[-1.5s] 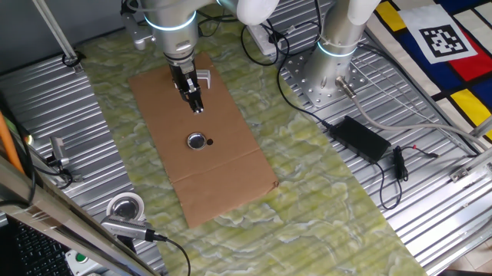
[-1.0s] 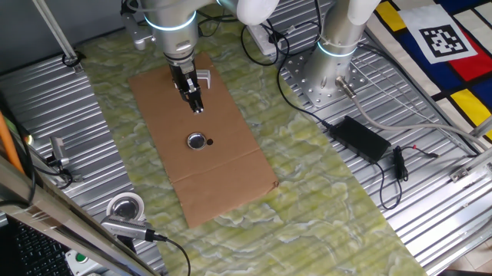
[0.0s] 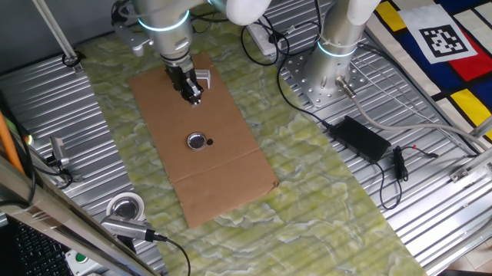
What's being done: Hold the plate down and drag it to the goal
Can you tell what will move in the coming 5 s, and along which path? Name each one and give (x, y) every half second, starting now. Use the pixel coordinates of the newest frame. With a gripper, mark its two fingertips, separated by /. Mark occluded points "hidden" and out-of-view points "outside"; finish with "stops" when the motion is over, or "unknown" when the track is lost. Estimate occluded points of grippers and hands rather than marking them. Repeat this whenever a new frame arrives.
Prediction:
gripper: (195, 106)/(187, 97) (191, 116)/(191, 115) (192, 130)/(192, 130) (197, 136)/(197, 136) (197, 138)/(197, 138) (199, 141)/(199, 141) (199, 142)/(199, 142) (197, 140)/(197, 140) stops

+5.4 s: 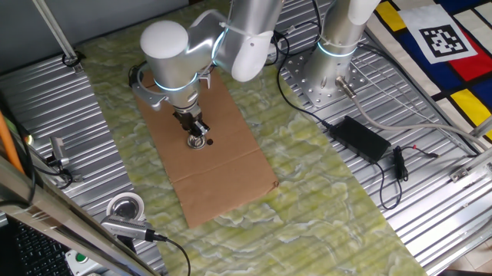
small round metal plate: (197, 140) (197, 138) (197, 137) (197, 135) (197, 133) (197, 130) stops
gripper: (196, 137)/(196, 137) (197, 134)/(197, 134) (196, 133)/(196, 133) (197, 131)/(197, 131) (197, 128)/(197, 128) (197, 126)/(197, 126) (196, 123)/(196, 123) (196, 120)/(196, 120) (194, 123)/(194, 123) stops

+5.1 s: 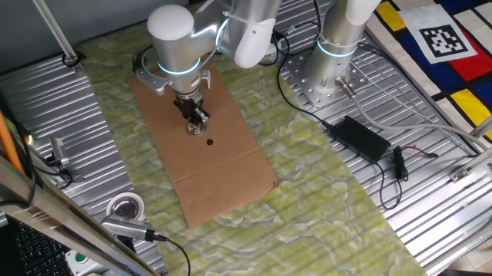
gripper: (195, 126)/(195, 126) (195, 123)/(195, 123) (195, 121)/(195, 121) (195, 120)/(195, 120) (196, 118)/(196, 118) stops

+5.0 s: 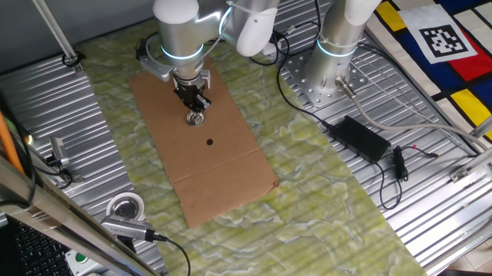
small round metal plate: (195, 118) (195, 118) (195, 118) (195, 118) (195, 118) (195, 118) (195, 115) (195, 113) (195, 110) (195, 107) (196, 105)
gripper: (195, 114)/(195, 114) (193, 113)/(193, 113) (193, 113)/(193, 113) (193, 113)/(193, 113) (193, 115)/(193, 115) (194, 116)/(194, 116) (196, 114)/(196, 114) (196, 111)/(196, 111) (196, 108)/(196, 108) (196, 105)/(196, 105) (196, 103)/(196, 103)

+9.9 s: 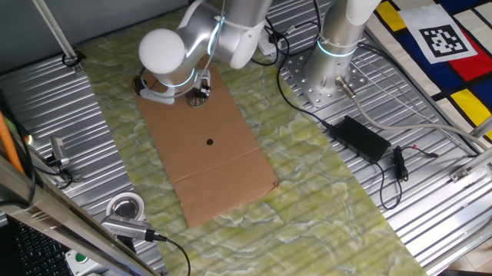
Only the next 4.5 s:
small round metal plate: (197, 100) (197, 98) (197, 96) (197, 95) (197, 95) (196, 93) stops

